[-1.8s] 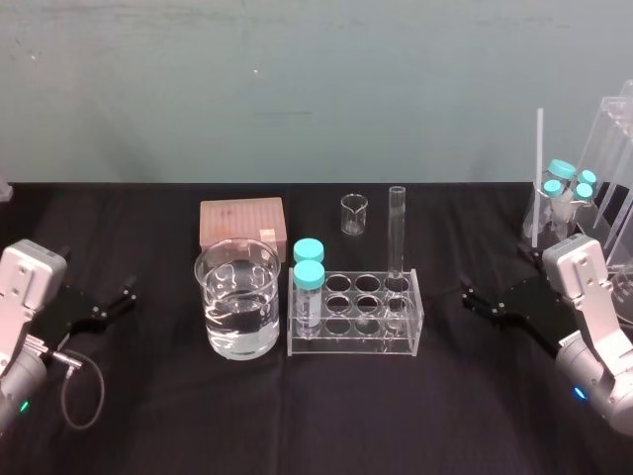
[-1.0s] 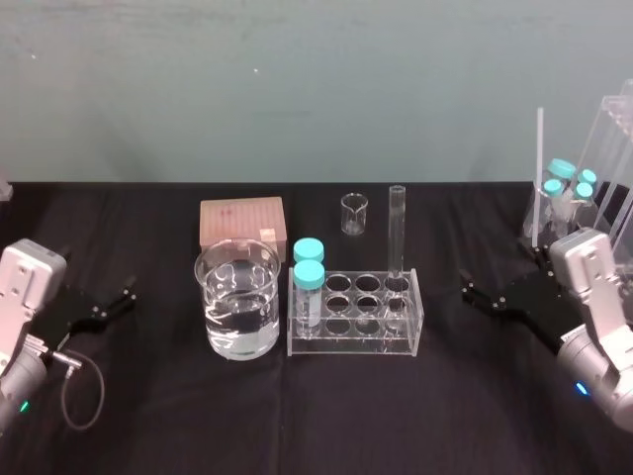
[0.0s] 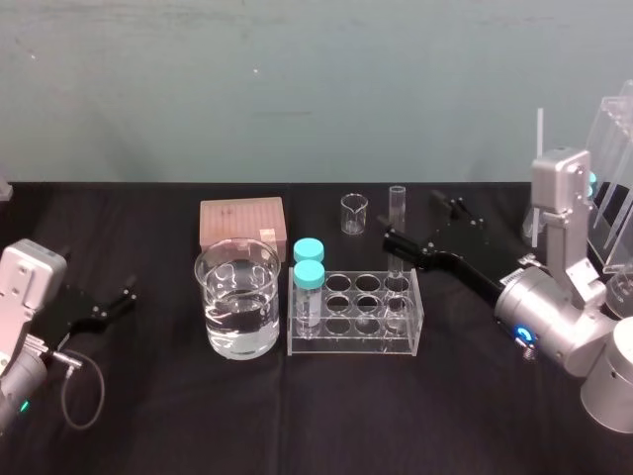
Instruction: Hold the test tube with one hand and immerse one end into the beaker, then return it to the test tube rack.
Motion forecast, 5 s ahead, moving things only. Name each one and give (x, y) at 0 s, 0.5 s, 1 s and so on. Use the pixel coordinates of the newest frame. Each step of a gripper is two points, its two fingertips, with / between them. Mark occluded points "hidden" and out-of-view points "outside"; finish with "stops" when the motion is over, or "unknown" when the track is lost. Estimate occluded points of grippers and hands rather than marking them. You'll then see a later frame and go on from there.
glass test tube: (396, 254) (396, 254) (396, 254) (396, 254) (396, 254) (396, 254) (396, 254) (396, 253) (396, 252) (400, 249) (408, 244)
robot's right gripper: (377, 216)/(426, 194) (360, 224)/(409, 203) (362, 229)/(411, 209) (368, 232)/(417, 213) (369, 234)/(417, 214) (376, 230)/(409, 217) (388, 226)/(399, 222) (389, 226)/(399, 222) (388, 224)/(399, 219) (394, 227)/(405, 222) (403, 218)/(414, 213)

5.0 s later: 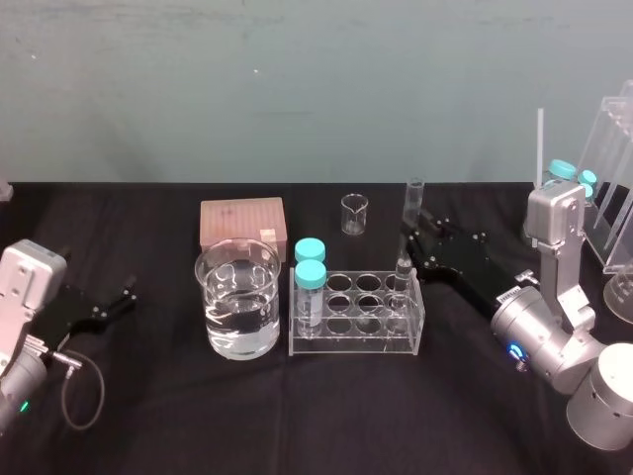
glass test tube: (408, 244) (412, 217) (416, 190) (421, 168) (428, 167) (434, 170) (428, 166) (383, 145) (289, 151) (233, 175) (235, 212)
robot's right gripper: (403, 218)/(414, 213) (405, 188)/(416, 183) (412, 157)/(423, 152) (420, 140)/(432, 135) (427, 141)/(439, 135) (434, 144)/(446, 139) (433, 145)/(445, 140) (385, 103)/(396, 96) (267, 99)/(278, 89) (226, 155)/(235, 145) (228, 185)/(237, 176)

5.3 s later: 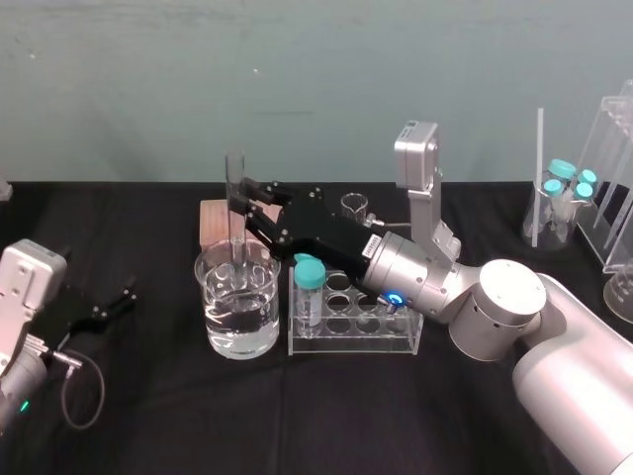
glass test tube: (237, 224) (242, 233) (243, 243) stops
robot's right gripper: (229, 195)/(238, 186) (234, 207)/(243, 198) (235, 215)/(243, 206) (234, 216)/(242, 207) (236, 218)/(244, 209) stops

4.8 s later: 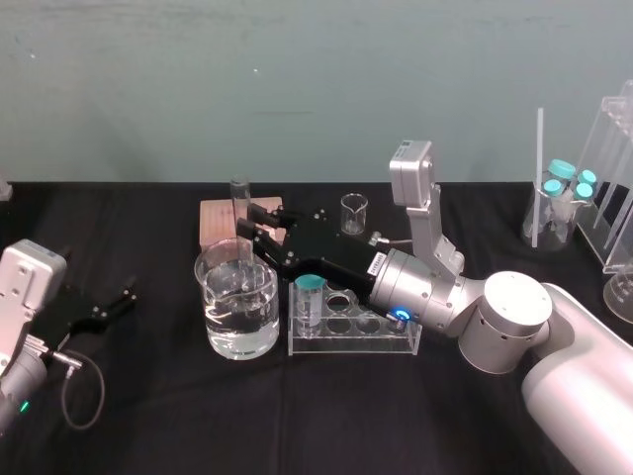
glass test tube: (244, 248) (245, 247) (245, 247) (245, 247) (246, 245) (246, 243) (263, 207) (291, 147) (384, 129) (409, 176) (408, 207)
robot's right gripper: (236, 221)/(244, 212) (237, 221)/(245, 211) (237, 220)/(245, 211) (238, 220)/(246, 211) (238, 219)/(246, 210) (238, 219)/(246, 210) (237, 192)/(245, 183) (270, 120)/(280, 110) (387, 90)/(399, 82) (410, 152)/(422, 146) (404, 183)/(415, 177)

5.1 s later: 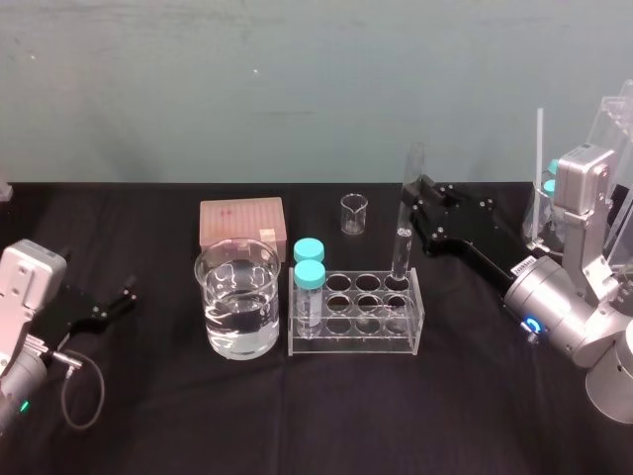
glass test tube: (408, 212) (408, 222) (404, 230) (400, 236) (399, 242) (397, 248) (395, 255) stops
robot's right gripper: (404, 186)/(415, 180) (404, 199)/(415, 193) (402, 201)/(413, 196) (397, 210)/(407, 204) (394, 216)/(405, 211) (391, 224)/(402, 219) (388, 229)/(399, 224) (389, 235)/(400, 229) (387, 235)/(401, 227) (377, 237)/(412, 218) (465, 176)/(522, 159)

